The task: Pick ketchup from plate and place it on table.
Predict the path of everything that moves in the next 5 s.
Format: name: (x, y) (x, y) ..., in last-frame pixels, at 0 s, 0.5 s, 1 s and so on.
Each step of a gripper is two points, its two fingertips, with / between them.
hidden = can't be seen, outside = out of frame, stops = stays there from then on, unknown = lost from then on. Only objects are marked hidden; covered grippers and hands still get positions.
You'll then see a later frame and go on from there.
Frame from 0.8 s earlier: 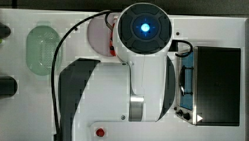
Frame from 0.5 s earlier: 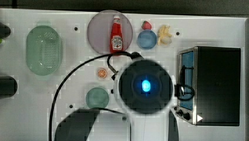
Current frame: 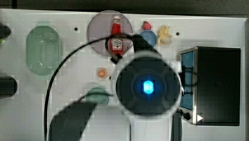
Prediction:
red ketchup bottle: (116, 37) (116, 37) (116, 37) hidden hidden hidden (116, 31) hidden hidden (132, 41) (136, 72)
gripper: (143, 85)/(122, 64) (133, 66)/(117, 52) (126, 59)/(110, 49) (123, 51)/(107, 48) (124, 43)/(108, 42) (124, 39)/(109, 39) (122, 38)/(111, 38) (122, 43)/(111, 43) (130, 30)/(115, 29) (143, 57)/(127, 54) (142, 89)/(129, 86)

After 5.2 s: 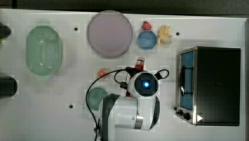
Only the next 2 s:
gripper: (141, 90)/(129, 87) (141, 90)/(127, 86) (143, 88)/(127, 82) (147, 84)/(129, 69) (149, 99)/(128, 78)

